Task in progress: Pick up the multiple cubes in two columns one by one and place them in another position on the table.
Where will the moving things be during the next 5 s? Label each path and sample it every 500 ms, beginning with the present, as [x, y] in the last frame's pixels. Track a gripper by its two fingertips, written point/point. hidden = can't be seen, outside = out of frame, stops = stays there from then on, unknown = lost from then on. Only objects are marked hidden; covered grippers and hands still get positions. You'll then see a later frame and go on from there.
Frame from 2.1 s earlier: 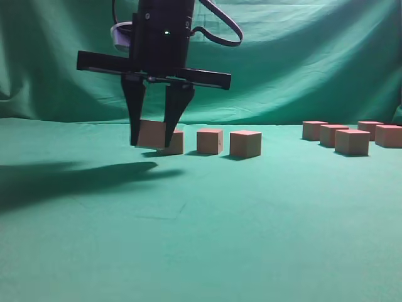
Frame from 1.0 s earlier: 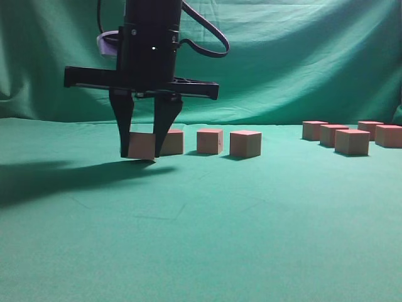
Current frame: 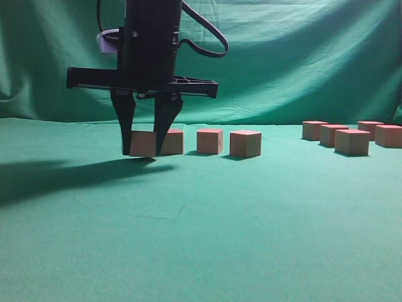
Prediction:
pink cube: [352, 142] [352, 142] [352, 142] [352, 142] [352, 142] [352, 142] [352, 142] [352, 142] [351, 129] [348, 89] [331, 55]
black robot gripper: [126, 155]/[158, 155] [114, 156]/[163, 157] [105, 143]/[167, 144] [106, 127]/[168, 128] outside outside [355, 95]/[400, 91] [340, 134]/[390, 129] [328, 134]/[374, 129] [331, 96]/[369, 92] [318, 65]/[351, 63]

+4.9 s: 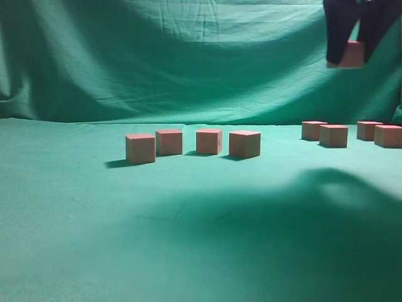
pink cube: [346, 55] [213, 77] [167, 126] [158, 152] [157, 154] stops
black robot gripper: [334, 64]/[366, 62] [200, 88]/[233, 85] [155, 138]/[186, 131] [146, 164]/[177, 156] [145, 167]/[175, 158] [145, 158]/[177, 149] [133, 83]/[181, 79] [129, 11]/[191, 12] [298, 27]/[351, 23] [401, 90]/[401, 87] [398, 134]/[401, 130]

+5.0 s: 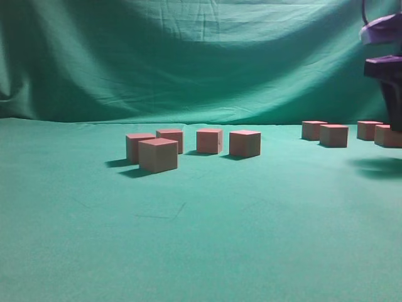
pink cube: hidden hidden hidden [361, 83] [235, 68] [194, 125] [188, 152] [192, 155] [197, 158] stops
black robot gripper: [398, 132]/[401, 128] [400, 155]/[401, 150] [400, 149]/[401, 145] [346, 93]/[374, 90] [224, 81]/[251, 80] [187, 142]/[211, 137] [181, 169]/[203, 161] [186, 172]/[208, 163] [191, 175]/[213, 165] [187, 180]/[222, 165] [182, 186]/[232, 164]

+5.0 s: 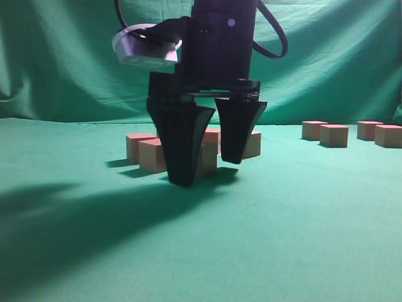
pink cube: [334, 136] [334, 136] [334, 136] [334, 136] [334, 136] [334, 133] [334, 121] [322, 5] [293, 1] [245, 79] [247, 135]
black robot gripper: [182, 186]/[232, 164] [170, 82]/[218, 72] [273, 21]/[322, 16] [328, 80]/[380, 76] [315, 127]/[358, 122] [313, 140]/[352, 135] [323, 130]/[347, 127] outside [267, 1]/[306, 6] [226, 89]/[267, 94] [228, 148]/[268, 151]

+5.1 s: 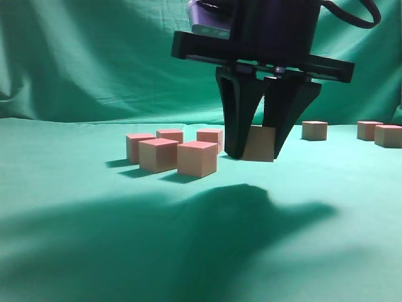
pink cube: [253, 143] [243, 144] [238, 155] [238, 166] stops
black robot gripper: [234, 157]/[273, 159] [224, 158]/[262, 159] [219, 169]/[256, 169] [219, 182]/[258, 180] [192, 186]/[281, 180] [222, 116]/[291, 109] [293, 99]/[335, 94] [365, 81]/[379, 79] [393, 90]/[401, 87] [375, 126]/[401, 122] [377, 142]/[401, 139]

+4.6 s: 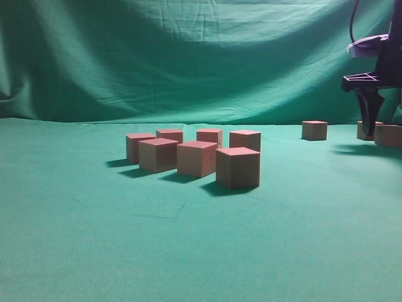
pink cube: [389, 136] [391, 136] [364, 81] [321, 7] [283, 53] [245, 104] [215, 149] [227, 167] [232, 172] [237, 172] [239, 174]
black robot gripper: [369, 136]/[401, 132] [380, 145]/[401, 141] [352, 89]/[379, 87] [308, 12]/[339, 14] [268, 63]/[302, 62] [228, 119]/[266, 115] [198, 169]/[237, 162] [211, 186]/[249, 176] [219, 193]/[253, 180] [225, 193]/[257, 179] [227, 195]/[259, 180]

